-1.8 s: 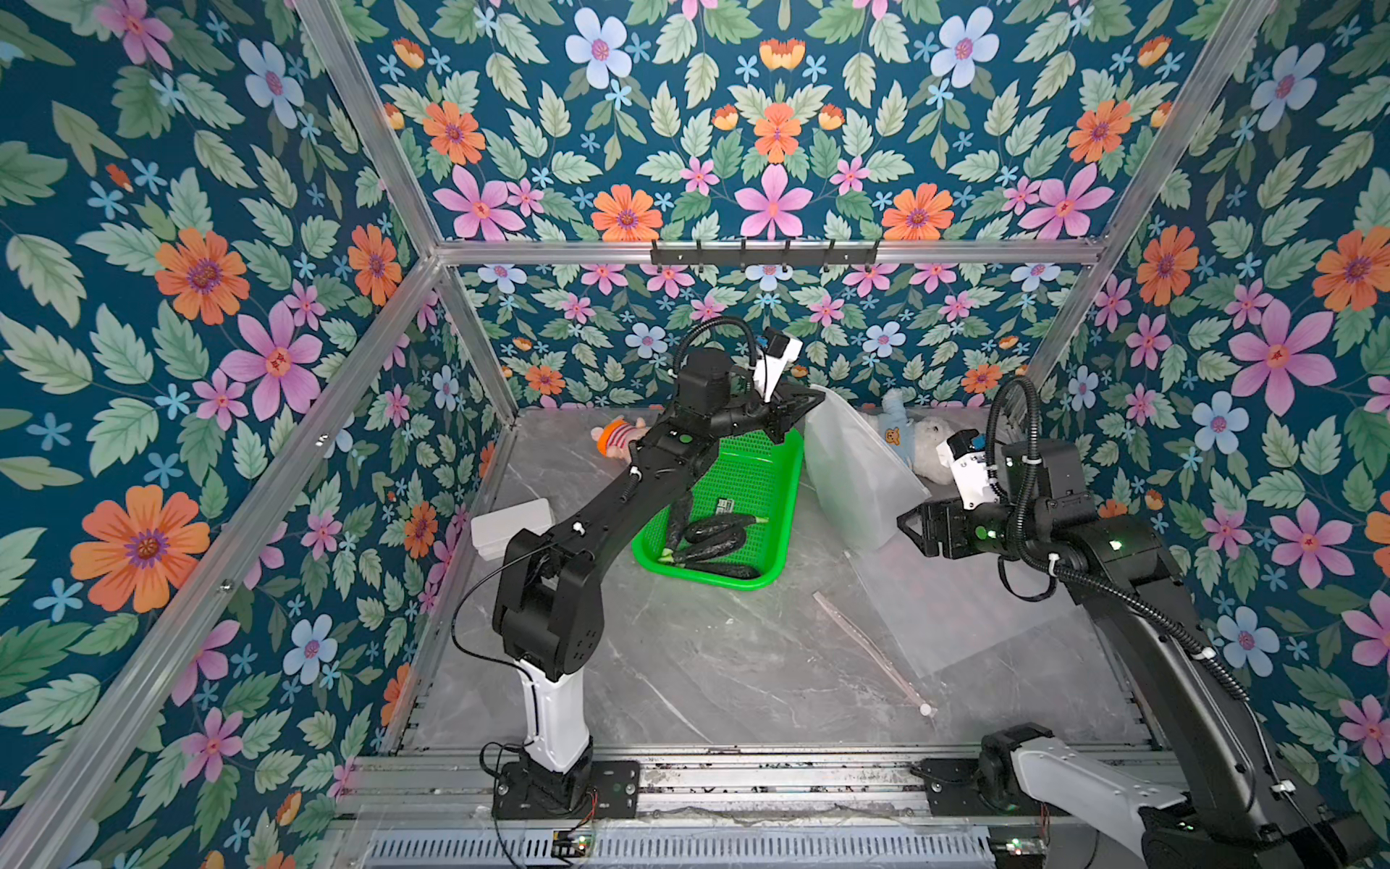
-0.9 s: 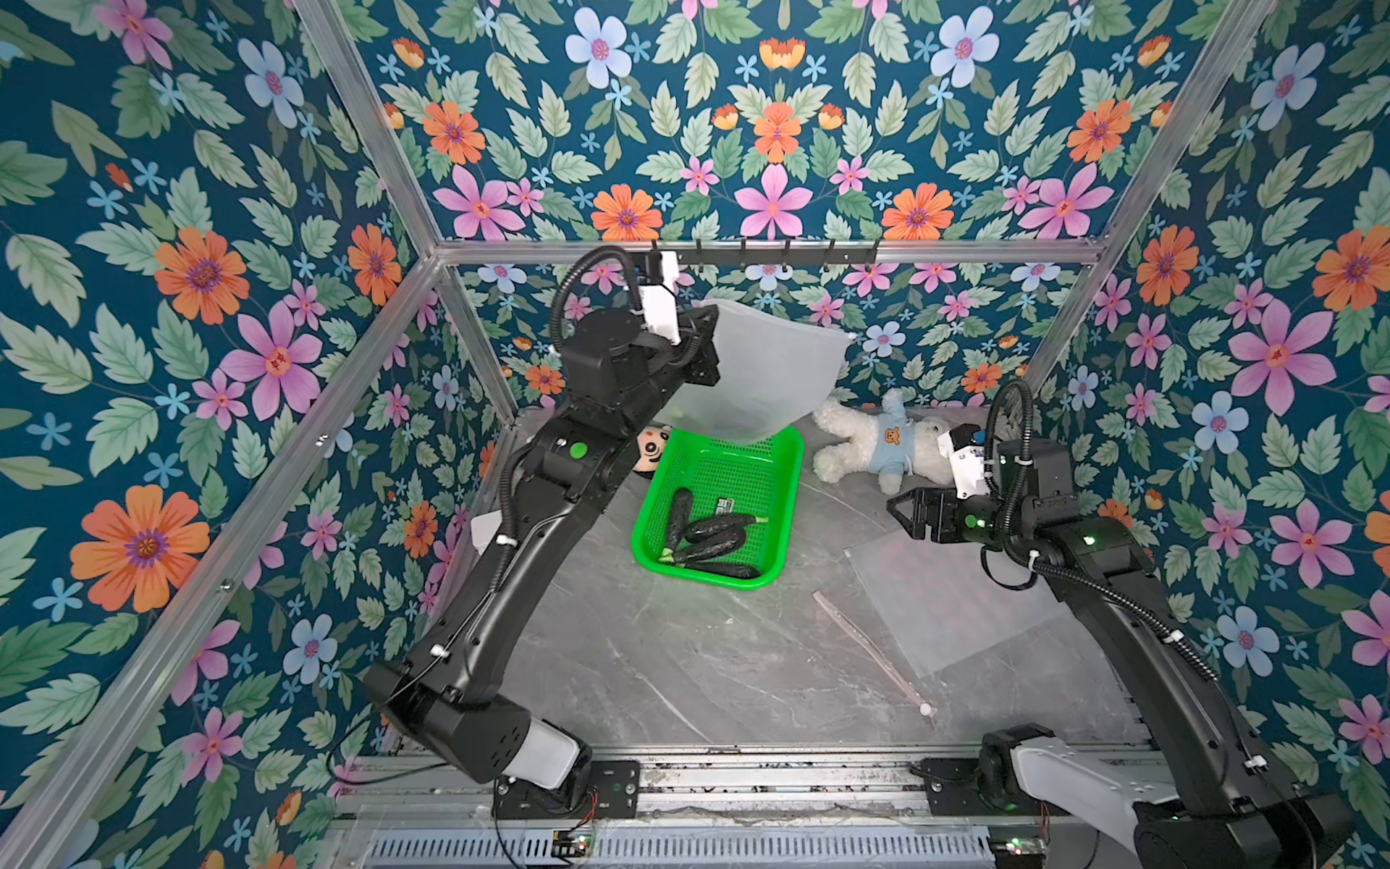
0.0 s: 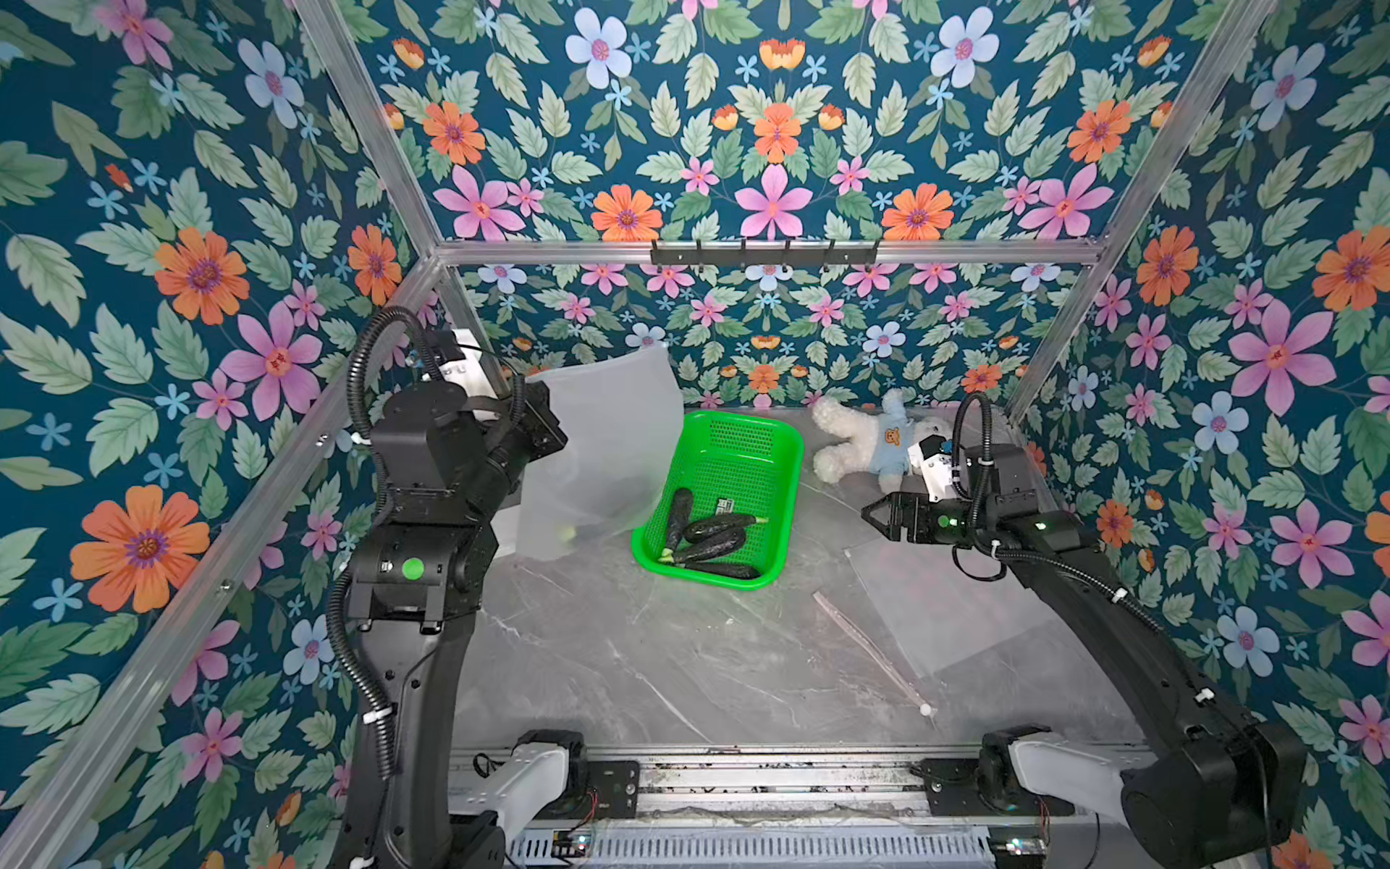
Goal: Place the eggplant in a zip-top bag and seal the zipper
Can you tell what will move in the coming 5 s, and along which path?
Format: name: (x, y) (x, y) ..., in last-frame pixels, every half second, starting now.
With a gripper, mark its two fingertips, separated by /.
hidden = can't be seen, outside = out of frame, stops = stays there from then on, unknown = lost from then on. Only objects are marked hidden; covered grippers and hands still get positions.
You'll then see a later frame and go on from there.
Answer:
translucent zip-top bag: (591, 452) (576, 504) (566, 543) (556, 582) (560, 568) (565, 554) (569, 559) stops
robot's left gripper: (549, 387)/(549, 387) (511, 471)/(511, 471) (533, 519)/(533, 519) (497, 516)/(497, 516) (508, 493)/(508, 493) (540, 470)/(540, 470) (559, 459)/(581, 453) (632, 462)/(658, 458) (675, 475)/(700, 468) (686, 484)/(710, 477) (706, 483)/(730, 477)
robot's right gripper: (863, 513)/(897, 516) (852, 514)/(884, 517) (854, 520)/(886, 523) (855, 523)/(888, 526) (854, 524)/(887, 527) (856, 529)/(889, 532) (858, 526)/(893, 530) (869, 561)/(905, 567) (862, 581)/(890, 585) (870, 586)/(879, 586) (873, 572)/(874, 572)

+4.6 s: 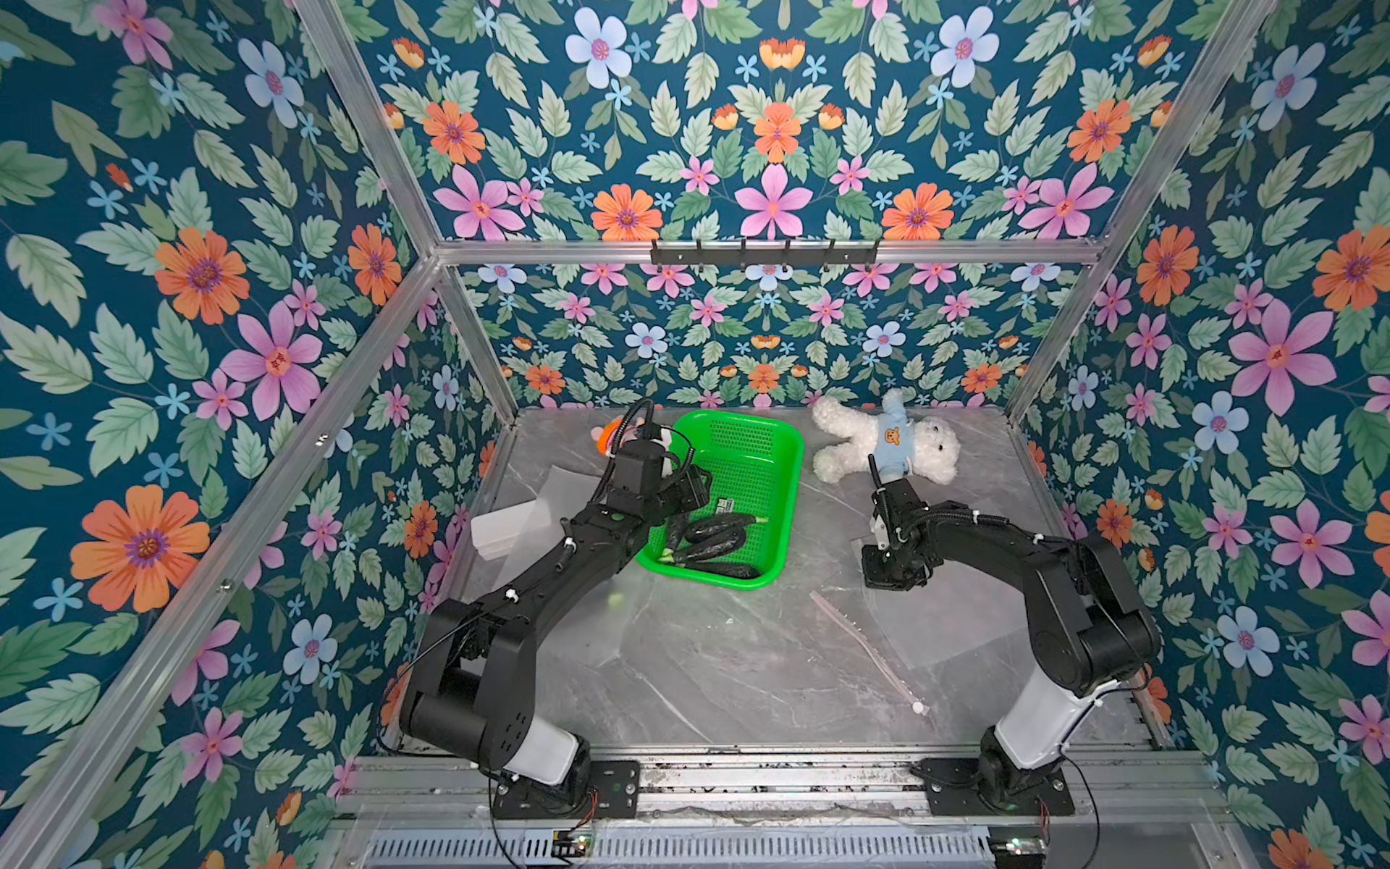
translucent zip-top bag: (949, 582) (941, 572) (925, 555) (914, 543) (901, 543) (902, 546) (903, 550) (903, 552) stops
robot's left gripper: (687, 484)/(711, 477) (715, 483)/(739, 478) (791, 497)/(814, 497) (832, 506)/(856, 512) (827, 511)/(827, 511) (824, 512)/(832, 513) (806, 519)/(830, 522) (748, 506)/(773, 501) (710, 475)/(740, 461) (683, 485)/(714, 470) (665, 504)/(698, 497)
robot's right gripper: (872, 586)/(875, 586) (873, 562)/(873, 562) (871, 521)/(871, 521) (868, 511)/(869, 511) (880, 511)/(881, 511) (874, 517)/(874, 517) (868, 514)/(868, 514) (867, 515)/(868, 516) (867, 522)/(868, 523) stops

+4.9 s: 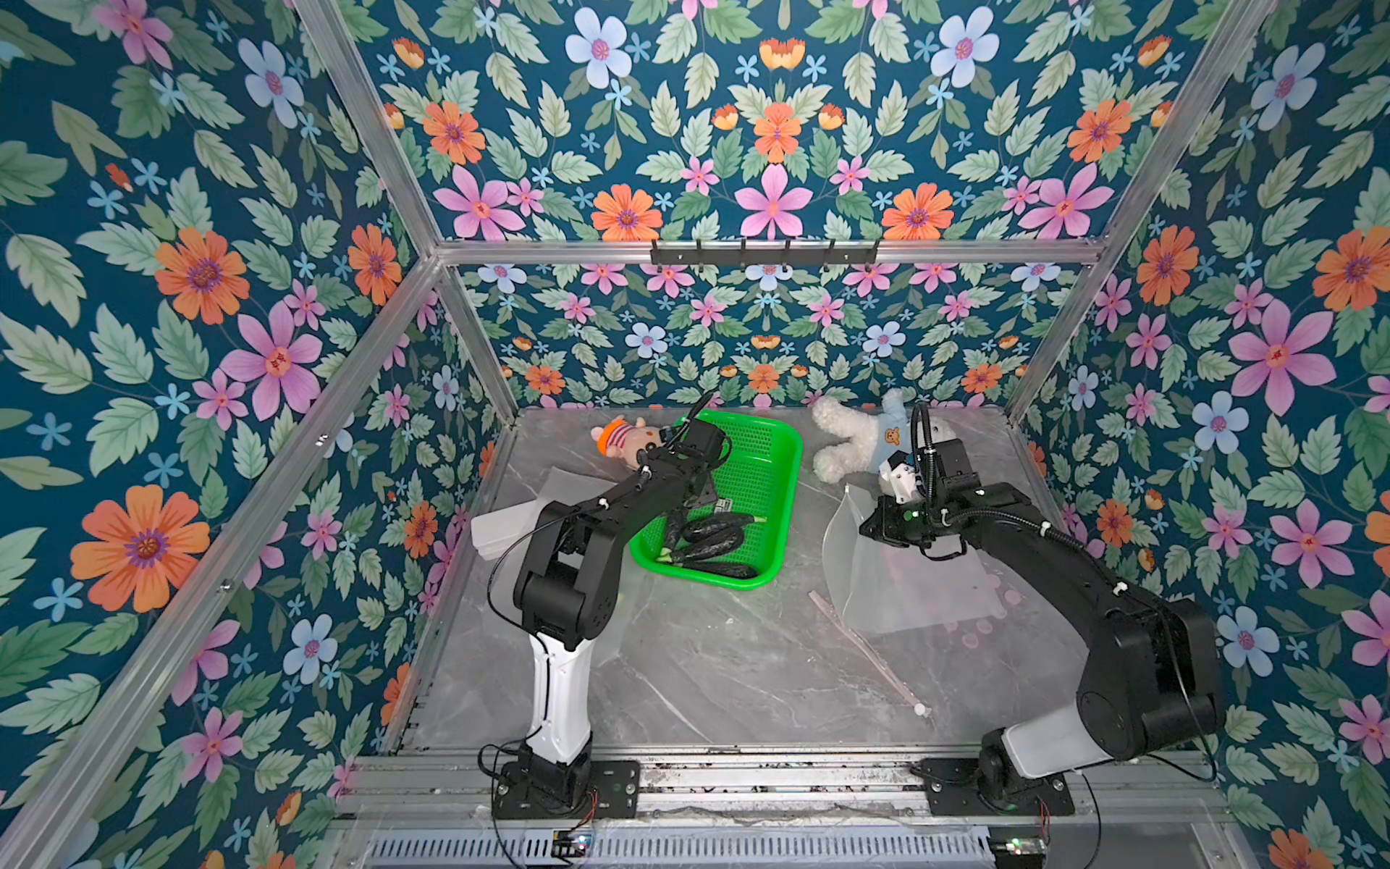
translucent zip-top bag: (908, 561) (908, 561) (908, 561) (902, 557) (895, 550) (893, 543) stops
dark purple eggplant: (675, 521) (675, 521) (686, 502) (723, 464) (797, 461) (830, 469) (842, 483) (856, 484) (871, 501) (882, 517) (881, 523)
robot's left gripper: (666, 502)/(698, 494) (668, 517)/(694, 513) (672, 488)/(688, 485) (704, 442)/(721, 438) (792, 437)/(808, 437) (826, 455)/(843, 457) (838, 470)/(854, 473) (852, 471)/(883, 482) (847, 472)/(883, 488) (780, 469)/(817, 476) (704, 501)/(738, 500)
robot's right gripper: (861, 531)/(862, 531) (861, 531)/(862, 531) (860, 531)/(861, 531) (854, 525)/(855, 525) (851, 514)/(852, 514) (862, 500)/(862, 500) (883, 477)/(883, 478) (896, 470)/(896, 470) (899, 473)/(899, 473) (903, 479)/(904, 479) (901, 488)/(902, 488)

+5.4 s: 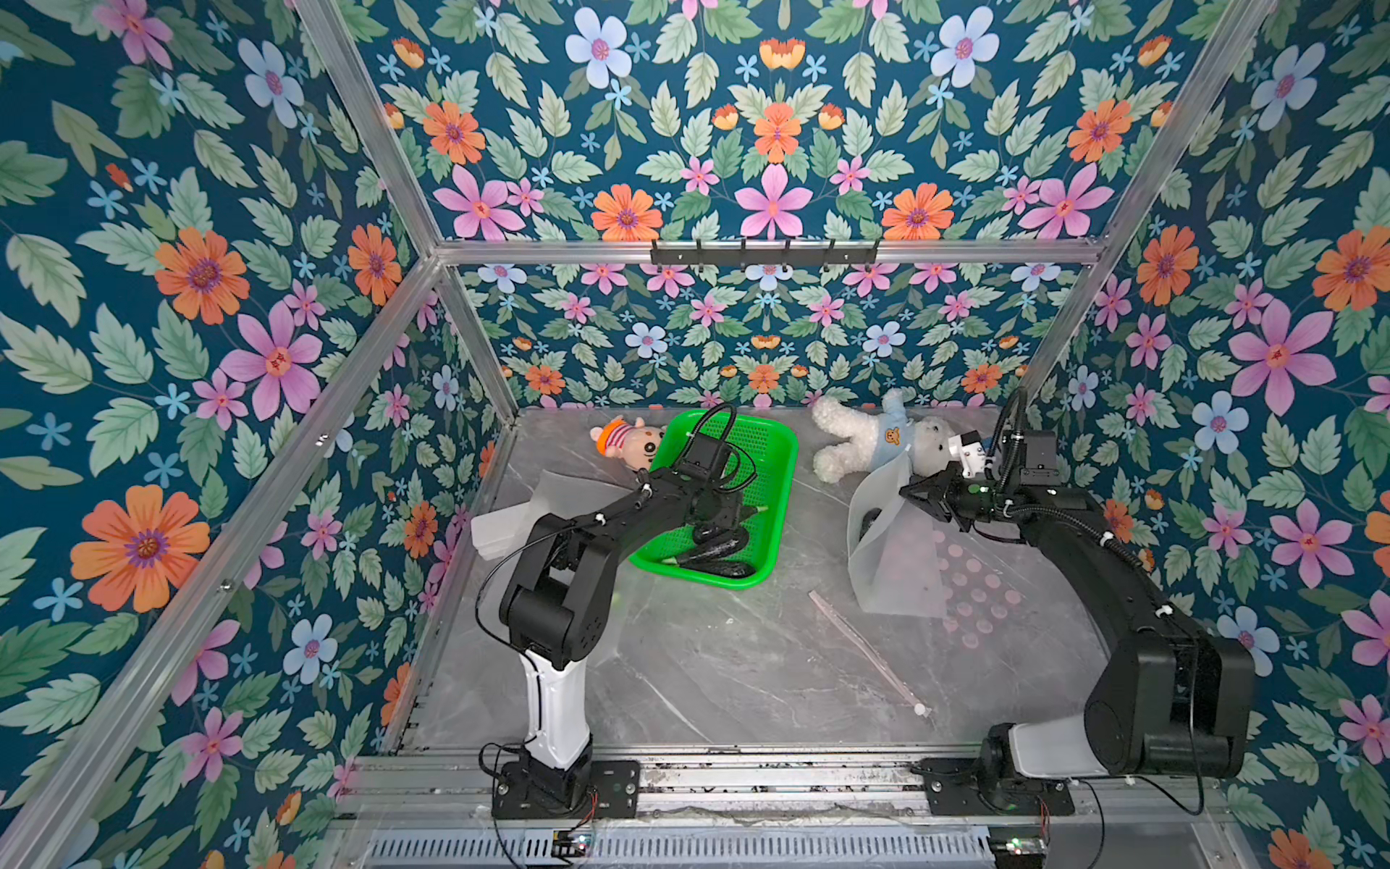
dark purple eggplant: (728, 519) (728, 517) (717, 512) (708, 499) (725, 457) (803, 441) (853, 453) (863, 473) (870, 481) stops
dark purple eggplant: (715, 547) (715, 547) (715, 549) (712, 542) (704, 527) (704, 524) (704, 522) (703, 521) (702, 521) (702, 521) hidden
robot's left gripper: (702, 509)/(735, 514) (707, 513)/(737, 521) (709, 514)/(736, 521) (701, 504)/(717, 507) (716, 457)/(733, 458) (816, 438)/(833, 442) (847, 451)/(864, 455) (859, 475)/(875, 480) (861, 484)/(884, 492) (874, 482)/(900, 493) (859, 479)/(886, 490)
robot's right gripper: (901, 491)/(901, 491) (900, 492)/(900, 493) (899, 492)/(899, 493) (896, 495)/(896, 496) (877, 502)/(877, 502) (874, 498)/(874, 498) (883, 485)/(883, 485) (891, 476)/(891, 476) (900, 469)/(901, 469) (903, 468)/(903, 468) (909, 459)/(909, 459)

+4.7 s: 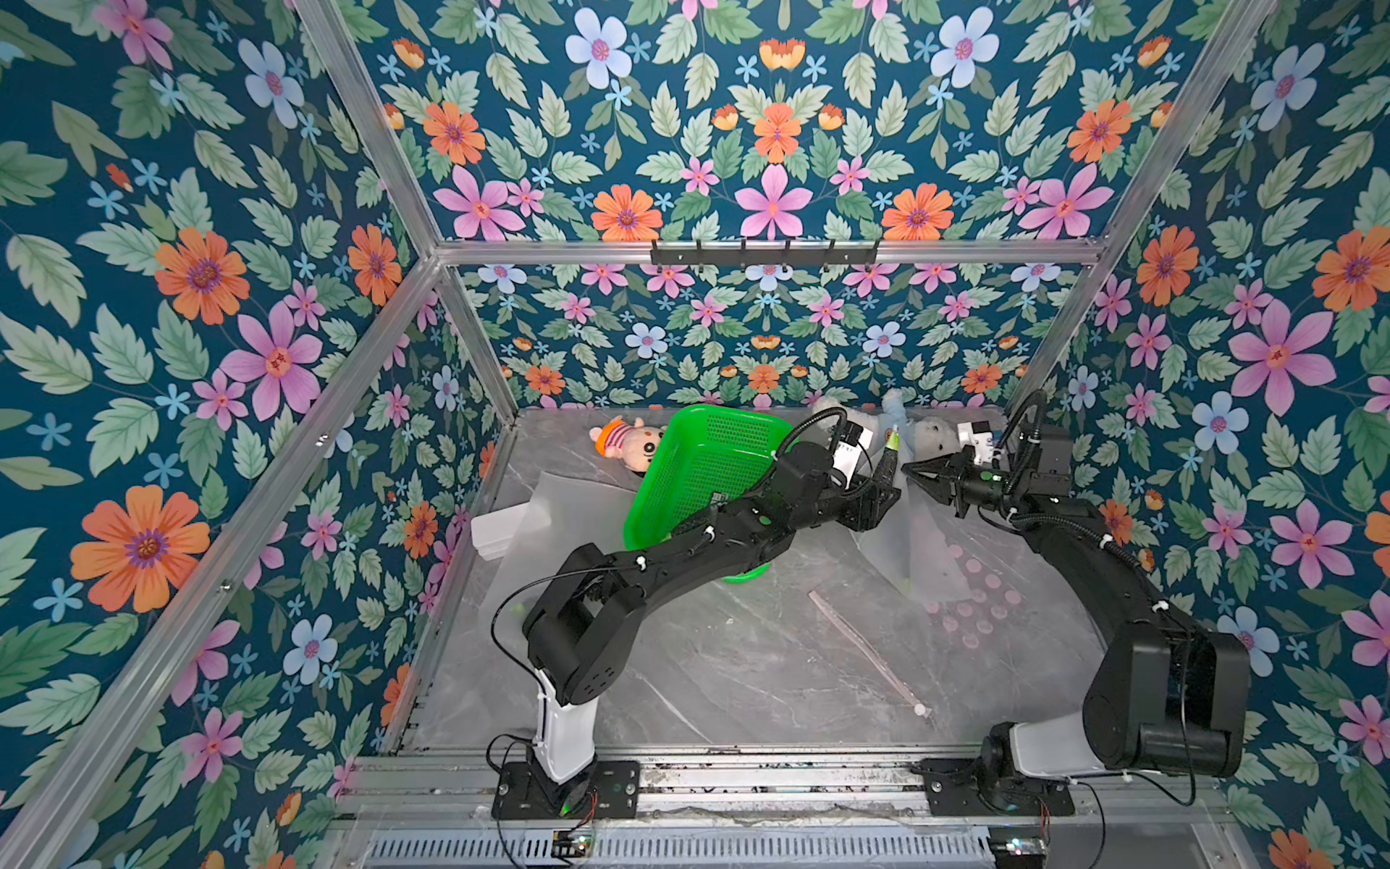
translucent zip-top bag: (908, 521) (901, 519) (896, 517) (895, 517) (896, 516) (894, 516) (887, 519) (881, 521) (876, 520) (864, 515) (844, 509)
dark purple eggplant: (880, 480) (880, 475) (877, 475) (873, 480) (874, 482) (874, 487) (866, 495) (857, 502) (851, 506) (836, 505) (822, 500)
robot's left gripper: (870, 481)/(897, 492) (856, 482)/(883, 492) (861, 467)/(888, 478) (850, 460)/(866, 465) (865, 476)/(878, 480) (858, 485)/(873, 489) (831, 452)/(851, 457) (828, 458)/(852, 469) (842, 463)/(849, 466) (834, 453)/(834, 453) (817, 439)/(817, 439)
robot's right gripper: (904, 466)/(904, 467) (910, 458)/(910, 458) (907, 464)/(908, 465) (907, 464)/(907, 465) (905, 464)/(905, 465) (905, 464)/(905, 464) (893, 469)/(893, 469) (880, 473)/(880, 474) (874, 478)/(874, 479) (869, 473)/(879, 484) (838, 477)/(860, 487)

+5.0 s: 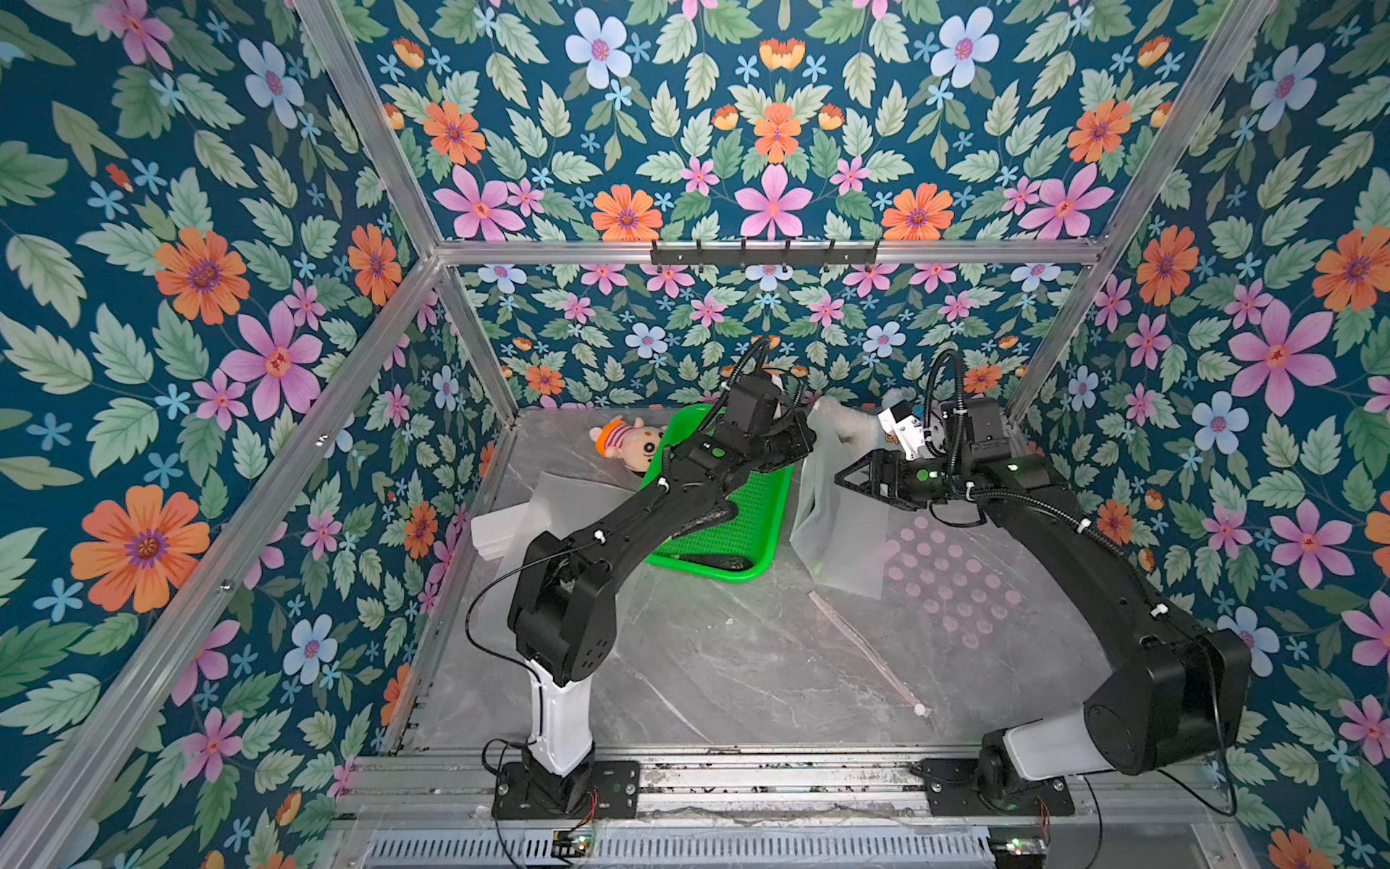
translucent zip-top bag: (843, 508) (843, 504) (841, 502) (835, 508) (837, 518) (833, 531) (824, 549) (825, 541) (823, 505) (826, 503) (827, 524)
robot's left gripper: (817, 438)/(817, 438) (831, 437)/(831, 437) (816, 450)/(816, 450) (811, 451)/(813, 449) (770, 430)/(791, 418) (788, 421)/(804, 429) (815, 435)/(808, 447) (821, 454)/(816, 460) (816, 406)/(816, 406) (815, 442)/(815, 442) (825, 467)/(825, 467)
robot's right gripper: (836, 478)/(859, 488) (825, 482)/(853, 489) (807, 492)/(828, 495) (815, 498)/(815, 498) (838, 502)/(839, 502) (844, 521)/(844, 521) (836, 536)/(836, 535) (833, 529)/(834, 529) (845, 508)/(851, 505) (858, 470)/(876, 465) (841, 460)/(856, 461)

